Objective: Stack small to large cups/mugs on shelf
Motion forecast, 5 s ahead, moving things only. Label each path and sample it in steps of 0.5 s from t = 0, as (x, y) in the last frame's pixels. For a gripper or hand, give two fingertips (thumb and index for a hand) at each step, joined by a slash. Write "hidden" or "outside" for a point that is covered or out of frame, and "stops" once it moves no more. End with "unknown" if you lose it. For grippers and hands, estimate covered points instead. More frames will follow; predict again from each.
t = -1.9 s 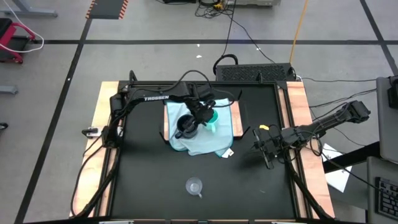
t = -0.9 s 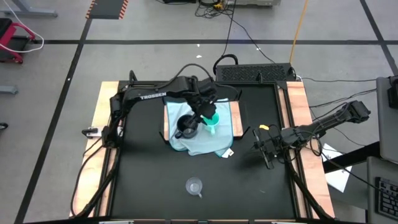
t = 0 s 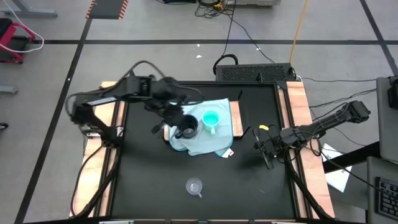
left gripper: (180, 131)/(185, 125) (174, 138)/(178, 133) (169, 144)/(171, 139) (168, 143)/(169, 139) stops
right gripper: (251, 153)/(249, 149) (251, 153)/(249, 149) (249, 154)/(248, 151) (243, 160)/(242, 157) (235, 166)/(234, 163) (221, 174)/(219, 171) (211, 179)/(206, 174) (204, 185)/(199, 177) (204, 189)/(198, 180) (203, 193)/(198, 184) (200, 192)/(196, 184)

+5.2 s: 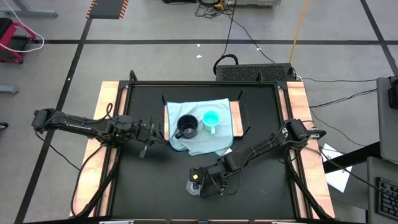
clear plastic cup: (194, 187) (191, 184) (196, 178) (204, 171) (212, 162) (222, 149) (225, 139) (230, 129) (230, 126) stops
right gripper: (199, 192)/(195, 184) (195, 187)/(194, 184) (202, 181)/(200, 179) (211, 176)/(209, 173) (220, 167)/(218, 164) (229, 155)/(228, 152) (231, 146)/(229, 144) (235, 136)/(234, 134) (234, 133)/(233, 130) (233, 131)/(231, 129) (231, 131)/(230, 128)

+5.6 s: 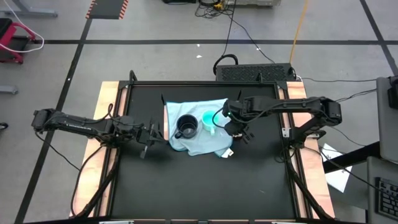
left gripper: (167, 143)/(169, 141) (167, 143)/(168, 141) (167, 144)/(168, 141) (167, 144)/(168, 141) (166, 144)/(167, 142) (166, 144)/(167, 141) (161, 140)/(161, 138) (155, 137)/(155, 135) (153, 139)/(153, 137) stops
right gripper: (230, 130)/(229, 128) (230, 130)/(228, 128) (229, 130)/(228, 128) (229, 131)/(228, 127) (231, 132)/(228, 127) (233, 133)/(229, 127) (242, 132)/(240, 128) (252, 131)/(251, 128) (255, 132)/(255, 130) (253, 133)/(252, 131) (250, 134)/(250, 132)

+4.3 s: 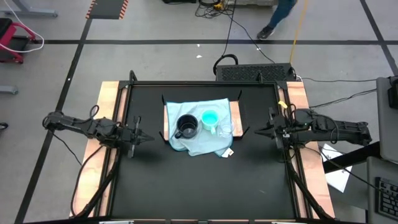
hand on the left: outside outside outside outside outside (98, 22)/(94, 24) (48, 54)/(41, 56) outside outside outside outside
hand on the right: outside outside outside (240, 15)/(251, 24) (199, 21)/(208, 30) (141, 38)/(149, 46) (101, 62)/(109, 66) (35, 134)/(41, 138) (26, 187)/(35, 185) (35, 208)/(43, 205) outside

